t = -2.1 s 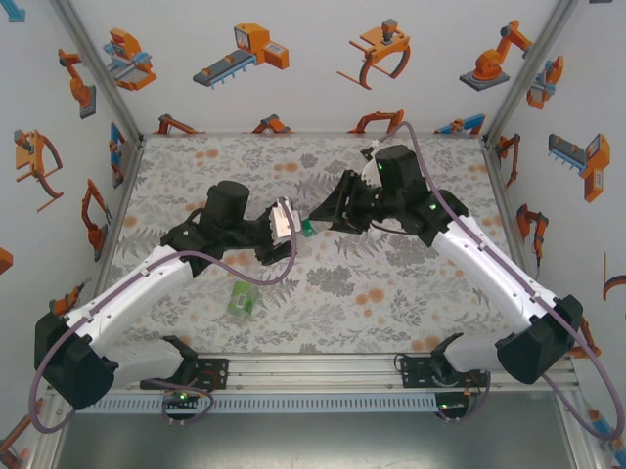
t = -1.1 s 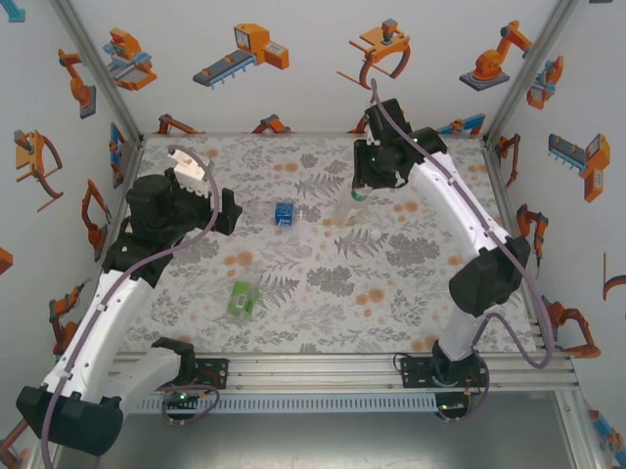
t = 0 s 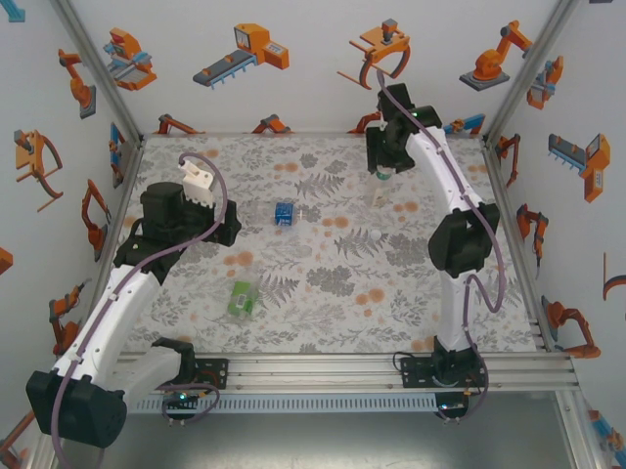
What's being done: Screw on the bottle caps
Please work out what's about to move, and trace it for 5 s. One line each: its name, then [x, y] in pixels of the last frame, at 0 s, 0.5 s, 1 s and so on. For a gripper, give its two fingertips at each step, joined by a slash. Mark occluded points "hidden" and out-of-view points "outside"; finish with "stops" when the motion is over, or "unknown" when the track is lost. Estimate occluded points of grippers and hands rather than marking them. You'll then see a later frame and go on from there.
clear bottle with blue label: [274, 213] [274, 213] [274, 213] [274, 213] [274, 213] [274, 213] [284, 222] [297, 233] [295, 246] [293, 259] [292, 264]
robot's left gripper: [207, 198]/[241, 209] [207, 198]/[241, 209] [209, 198]/[242, 209] [210, 198]/[242, 210] [207, 198]/[240, 210] [203, 197]/[238, 208] [204, 198]/[238, 209] [210, 199]/[243, 212] [260, 208]/[280, 232] [297, 226]/[306, 252] [309, 238]/[314, 258]
robot's right gripper: [374, 155]/[394, 154] [375, 141]/[397, 140] [340, 146]/[360, 140] [296, 198]/[307, 179] [282, 220]/[285, 194] [273, 222]/[275, 198] [272, 224]/[273, 207] [291, 237]/[291, 217] [310, 261]/[302, 239] [314, 267]/[303, 247] [309, 264]/[296, 245]

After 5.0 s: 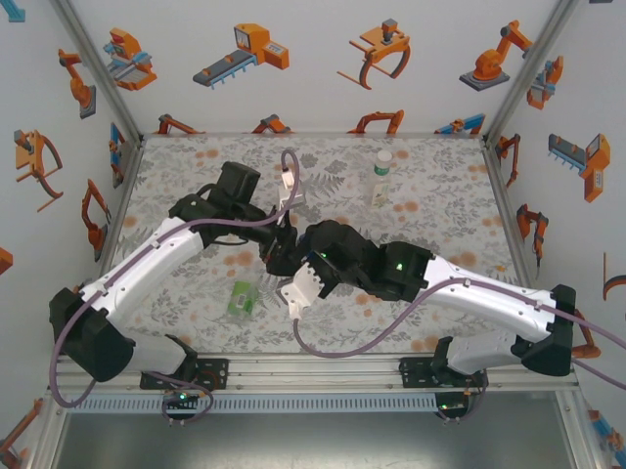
clear bottle with blue label: [292, 264] [297, 250] [296, 223] [291, 204] [295, 198] [302, 202] [304, 210] [306, 215] [307, 218] [298, 216] [276, 211]
robot's left gripper: [309, 238]/[314, 258] [311, 239]/[313, 252] [307, 213]/[313, 226] [298, 188]/[305, 201] [308, 183]/[309, 198] [314, 184]/[314, 198] [318, 182]/[319, 202] [320, 190]/[321, 208] [324, 195]/[324, 210] [320, 197]/[322, 212] [288, 184]/[292, 197]
robot's right gripper: [309, 264]/[296, 245] [309, 261]/[292, 233] [315, 219]/[333, 182] [335, 163]/[359, 155] [323, 149]/[332, 143] [328, 142]/[333, 139] [319, 157]/[325, 154] [312, 166]/[317, 161] [310, 168]/[315, 162] [313, 166]/[327, 155] [342, 163]/[364, 155]

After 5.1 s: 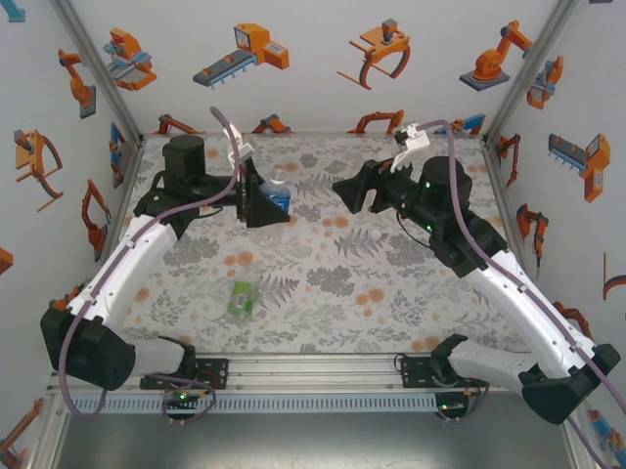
clear bottle with blue label: [272, 210] [253, 210] [251, 217] [250, 217] [250, 218] [250, 218] [252, 220] [254, 223] [254, 227] [252, 232] [252, 234]
robot's left gripper: [285, 187]/[288, 199] [264, 186]/[267, 199] [260, 195]/[268, 207] [259, 196]/[267, 207] [260, 197]/[268, 208] [260, 197]/[268, 208] [261, 197]/[269, 208] [261, 198]/[270, 209] [268, 206]/[277, 217] [260, 209]/[271, 221] [260, 211]/[271, 223]
robot's right gripper: [343, 166]/[365, 159] [357, 192]/[381, 191] [375, 212]/[396, 214] [373, 212]/[389, 214] [372, 217]/[385, 218] [374, 217]/[384, 219] [351, 238]/[361, 238] [323, 267]/[334, 264] stops

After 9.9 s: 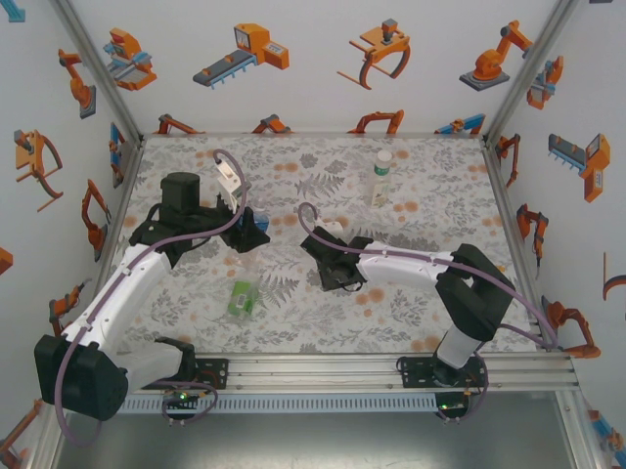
robot's right gripper: [324, 269]/[336, 267] [323, 272]/[335, 269] [322, 270]/[335, 267] [319, 268]/[334, 265] [320, 270]/[333, 266] [321, 271]/[331, 269] [319, 269]/[326, 269] [338, 270]/[344, 275] [334, 250]/[346, 252] [322, 263]/[336, 261] [321, 265]/[334, 264]

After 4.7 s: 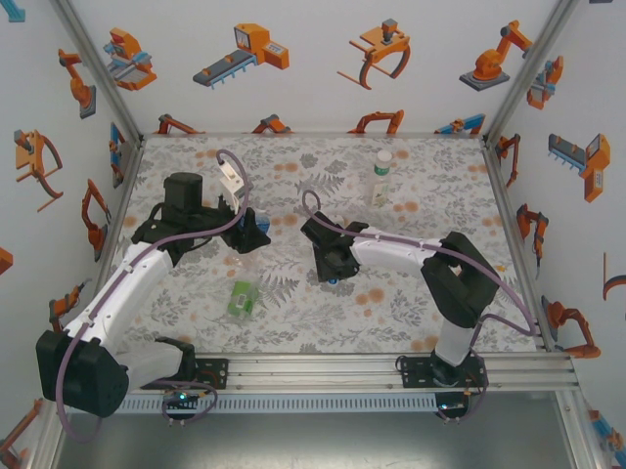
clear bottle with blue label: [253, 235] [253, 235] [253, 235] [259, 240] [266, 249] [272, 260] [276, 268] stops
small blue and white bottle cap: [333, 280] [332, 281] hidden hidden hidden hidden [314, 261] [313, 261] [312, 261] [315, 261] [318, 261]
robot's left gripper: [261, 213]/[272, 225] [261, 214]/[272, 225] [262, 214]/[272, 226] [270, 218]/[279, 231] [290, 231]/[294, 251] [304, 256]/[302, 279] [307, 259]/[304, 282] [307, 261]/[304, 284] [307, 260]/[304, 283] [312, 256]/[309, 279] [312, 256]/[309, 280]
robot's right gripper: [322, 264]/[336, 262] [321, 267]/[333, 266] [321, 268]/[332, 266] [319, 244]/[330, 239] [309, 233]/[316, 222] [306, 255]/[307, 241] [302, 262]/[303, 247] [299, 262]/[300, 248] [299, 262]/[300, 248] [306, 260]/[308, 245] [308, 261]/[311, 247]

